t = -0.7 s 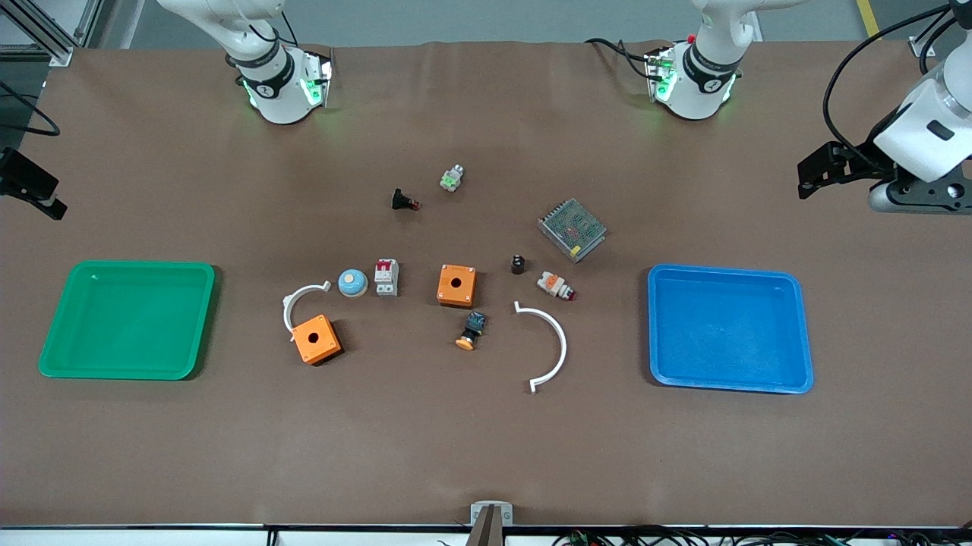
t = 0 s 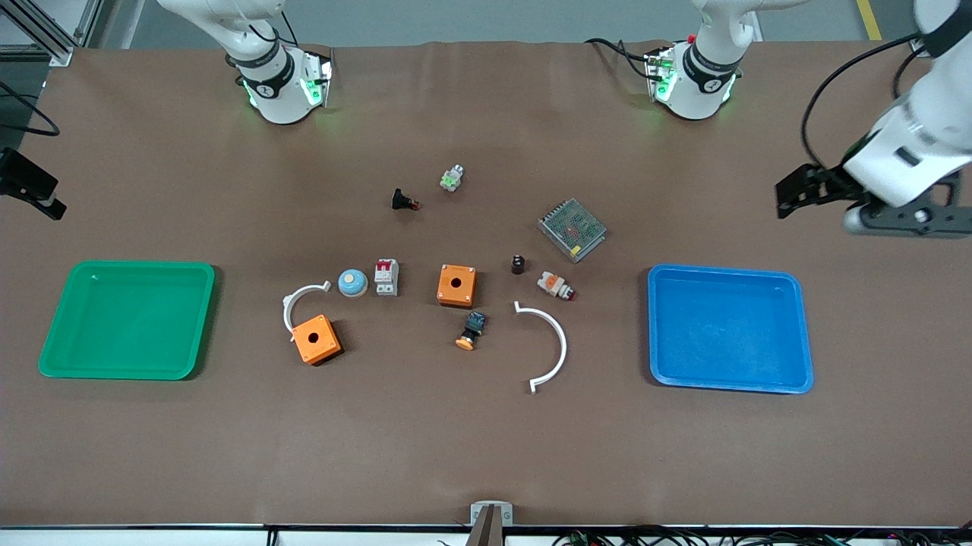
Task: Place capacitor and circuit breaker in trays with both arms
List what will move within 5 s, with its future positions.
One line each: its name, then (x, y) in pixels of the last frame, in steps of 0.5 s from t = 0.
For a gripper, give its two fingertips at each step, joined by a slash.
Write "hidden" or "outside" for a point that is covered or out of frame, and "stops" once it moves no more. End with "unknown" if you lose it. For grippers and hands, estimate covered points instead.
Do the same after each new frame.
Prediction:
small black capacitor: (518, 264) (518, 264) (518, 264) (518, 264) hidden hidden hidden hidden hidden (724, 329) (727, 328)
white and red circuit breaker: (387, 278) (387, 278) (387, 278) (387, 278) (387, 278) (387, 278) (387, 278) (387, 278) (379, 278) (370, 279) (301, 274)
robot's left gripper: (783, 213)/(847, 216) (647, 261)/(699, 255) (548, 278)/(590, 263) (509, 274)/(542, 259) (506, 270)/(532, 258) (507, 267)/(528, 257) (509, 263)/(522, 257) (527, 277)/(540, 270) (628, 310)/(641, 301) (710, 329)/(722, 320) (722, 329)/(733, 321)
robot's right gripper: outside/(61, 215) (47, 215)/(116, 212) (198, 257)/(254, 243) (262, 265)/(314, 250) (330, 256)/(376, 250) (355, 263)/(397, 257) (358, 269)/(398, 263) (365, 276)/(403, 271) (378, 278)/(395, 275) (373, 274)/(389, 272) (280, 268)/(299, 270)

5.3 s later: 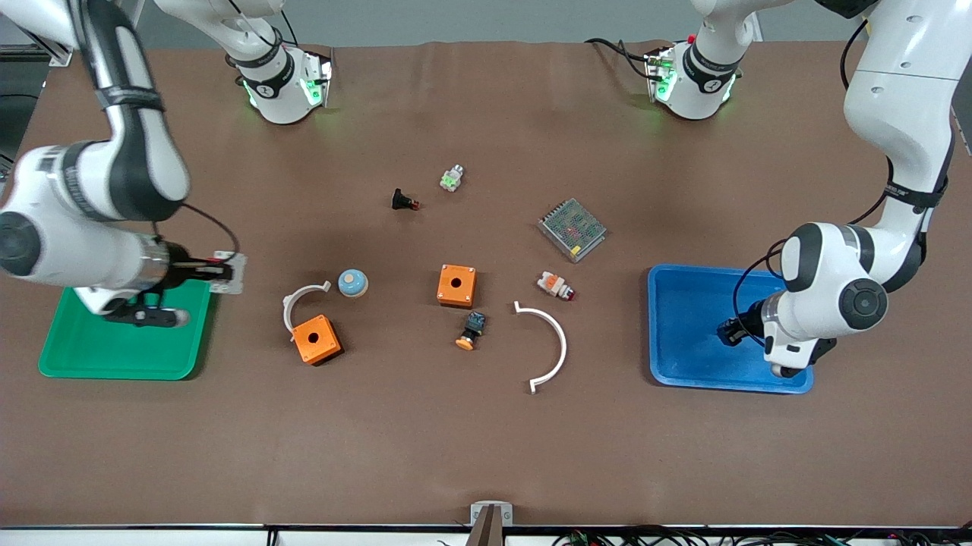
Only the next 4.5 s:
white and red circuit breaker: (229, 273) (145, 287) (131, 308) (130, 318) stops
robot's left gripper: (722, 334)/(742, 320) (773, 350)/(809, 325) (832, 300)/(888, 283) (849, 213)/(917, 204) (831, 191)/(898, 186) (826, 190)/(892, 186) stops
robot's right gripper: (209, 272)/(228, 274) (122, 288)/(141, 290) (100, 310)/(118, 311) (110, 319)/(127, 320) (104, 315)/(133, 314) (69, 269)/(116, 269) (51, 177)/(108, 177) (118, 140)/(174, 142) (89, 147)/(145, 152) (47, 183)/(103, 190)

